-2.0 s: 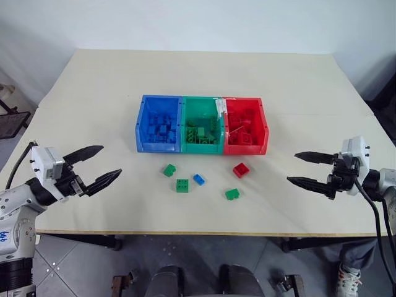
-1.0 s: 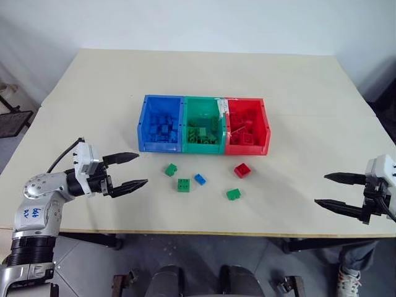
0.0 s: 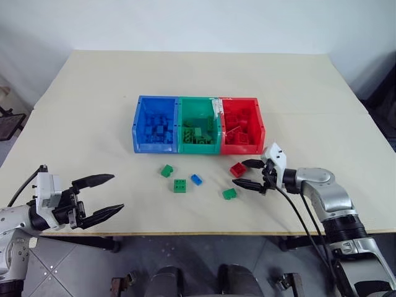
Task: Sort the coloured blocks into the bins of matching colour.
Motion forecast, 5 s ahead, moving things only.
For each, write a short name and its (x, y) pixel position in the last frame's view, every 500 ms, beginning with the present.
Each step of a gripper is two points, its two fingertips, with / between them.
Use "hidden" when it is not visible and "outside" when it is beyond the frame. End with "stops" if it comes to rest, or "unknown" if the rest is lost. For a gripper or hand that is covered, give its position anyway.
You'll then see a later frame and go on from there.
red block: (238, 170) (236, 159) (234, 145) (235, 134) (236, 134) (237, 134) (235, 134) stops
left gripper: (115, 176)/(124, 205) (118, 172)/(128, 201) (121, 168)/(131, 196) (126, 163)/(136, 192) (125, 164)/(133, 192) (127, 165)/(136, 193) (123, 168)/(134, 197) (120, 170)/(131, 199) (119, 170)/(131, 198) (124, 165)/(136, 194) (123, 168)/(135, 196)
right gripper: (241, 162)/(232, 180) (244, 147)/(234, 164) (248, 127)/(236, 147) (254, 127)/(245, 150) (304, 178)/(301, 207) (248, 177)/(247, 205) (234, 159)/(233, 175) (224, 138)/(224, 141) (238, 171)/(238, 184) (231, 178)/(230, 202) (226, 183)/(225, 193)

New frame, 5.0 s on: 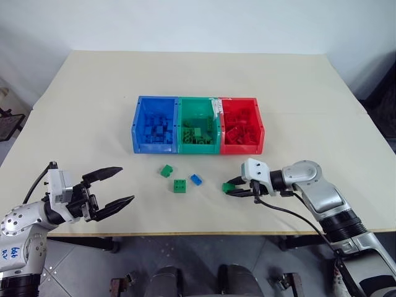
small green block: (228, 187) (207, 108) (201, 131) (198, 131) (198, 131) (199, 131) (199, 131) (197, 131) hidden hidden hidden
small blue block: (196, 179) (194, 180) (196, 180) (195, 180) (194, 180) (196, 180) (200, 178) (202, 171) (161, 114) (153, 131) (148, 132)
large square green block: (179, 186) (178, 187) (180, 186) (178, 186) (178, 186) (179, 186) (178, 186) (176, 186) (174, 187) (174, 187) (170, 189)
small green block: (166, 171) (165, 171) (167, 171) (165, 171) (164, 171) (166, 171) (166, 171) (164, 171) (161, 172) (161, 172) (157, 174)
left gripper: (123, 168)/(135, 196) (123, 166)/(136, 194) (123, 166)/(136, 194) (118, 171)/(129, 199) (114, 171)/(125, 199) (109, 174)/(120, 201) (111, 173)/(123, 200) (112, 170)/(125, 197) (113, 168)/(125, 196) (112, 166)/(126, 194) (116, 164)/(129, 191)
right gripper: (226, 183)/(225, 193) (207, 102)/(201, 114) (207, 103)/(199, 131) (259, 164)/(259, 191) (245, 169)/(243, 196) (201, 173)/(200, 196) (197, 173)/(196, 186) (195, 168)/(194, 174) (157, 109)/(153, 117) (148, 83)/(136, 101) (155, 88)/(142, 105)

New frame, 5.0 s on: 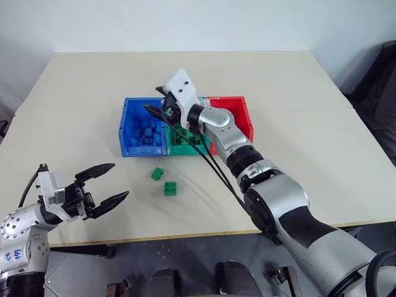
red block: hidden (228, 132) (229, 133) (233, 134) (237, 134) (242, 134) (243, 134) (244, 134) (238, 134) (240, 134) (242, 134)
small green block: hidden (195, 132) (196, 132) (200, 131) (204, 131) (209, 131) (210, 131) hidden (207, 131) stops
small blue block: (148, 132) (153, 131) (155, 131) (160, 129) (163, 129) (168, 128) (170, 128) hidden (165, 128) stops
large square green block: (170, 189) (174, 187) (175, 187) (179, 186) (182, 186) (186, 184) (199, 160) (209, 126) (195, 123) (199, 124) (200, 124)
small green block: (157, 174) (161, 172) (163, 172) (167, 171) (170, 170) (174, 169) hidden (176, 168) stops
left gripper: (116, 164)/(129, 191) (108, 173)/(124, 198) (100, 192)/(117, 219) (118, 187)/(136, 215) (173, 174)/(190, 196) (187, 175)/(199, 194) (199, 151)/(210, 164) (209, 98)/(229, 116) (168, 163)/(183, 187) (120, 183)/(136, 206) (158, 160)/(175, 179)
right gripper: (155, 88)/(142, 105) (210, 133)/(207, 152) (260, 157)/(259, 176) (265, 161)/(266, 181) (262, 164)/(262, 184) (262, 164)/(261, 184) (266, 162)/(264, 182) (267, 162)/(264, 182) (267, 161)/(265, 181) (264, 156)/(264, 177) (261, 158)/(260, 178)

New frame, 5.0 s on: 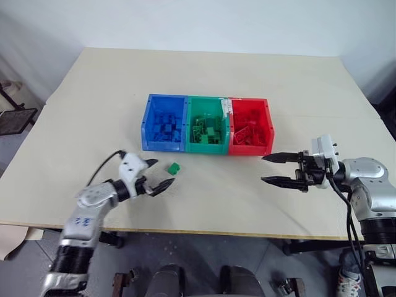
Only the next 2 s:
small green block: (174, 169) (174, 169) (192, 157) (213, 117) (210, 132)
left gripper: (158, 160)/(175, 179) (176, 162)/(186, 174) (196, 151)/(203, 158) (214, 103)/(227, 112) (209, 92)/(231, 110)
right gripper: (261, 158)/(260, 178) (262, 160)/(261, 181) (268, 156)/(265, 176) (291, 140)/(283, 159) (299, 131)/(288, 148)

